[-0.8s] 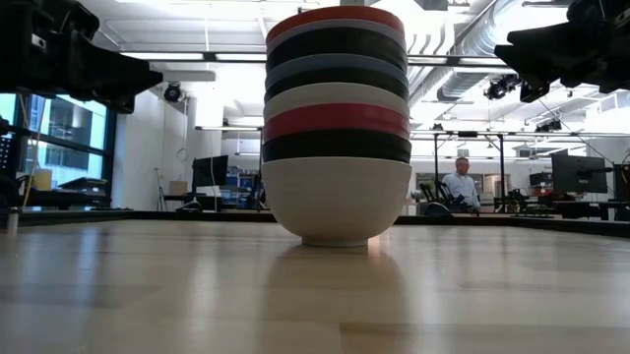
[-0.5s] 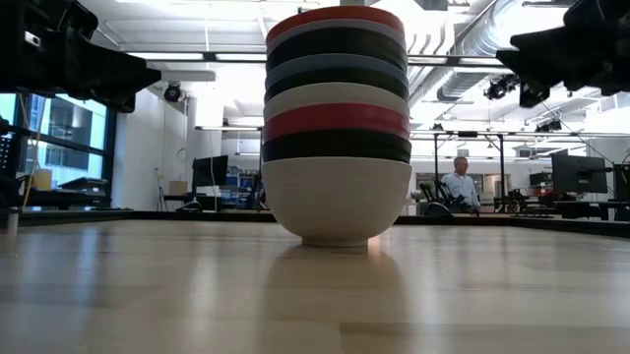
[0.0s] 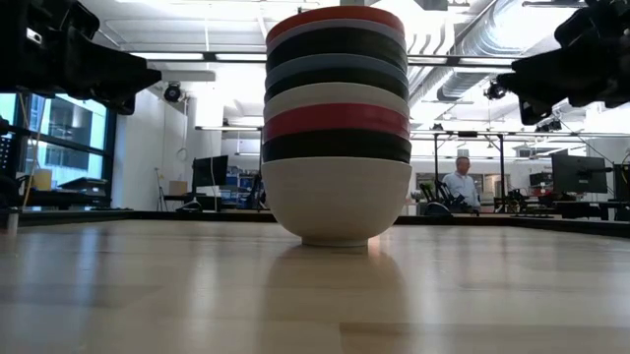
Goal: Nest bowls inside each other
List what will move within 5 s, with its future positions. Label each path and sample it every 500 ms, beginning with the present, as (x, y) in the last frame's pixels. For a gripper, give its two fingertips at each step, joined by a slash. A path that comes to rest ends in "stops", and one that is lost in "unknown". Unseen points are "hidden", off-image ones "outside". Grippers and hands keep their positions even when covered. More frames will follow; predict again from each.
right gripper: (497, 78)/(498, 83) (498, 85)/(499, 89) (497, 81)/(498, 86) (497, 78)/(498, 83) (493, 79)/(494, 84) (495, 81)/(496, 86) (491, 85)/(492, 89) (492, 86)/(493, 90) (490, 90)/(491, 95) (486, 92)/(487, 97) (484, 79)/(485, 84)

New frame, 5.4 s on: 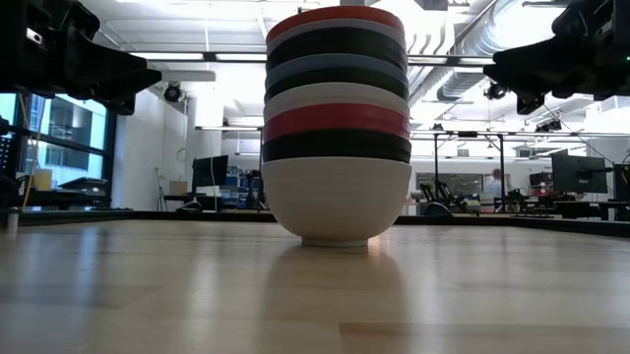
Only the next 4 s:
right gripper: (483, 68)/(484, 73) (484, 82)/(485, 86) (485, 95)/(486, 100) (485, 106)/(486, 111) stops

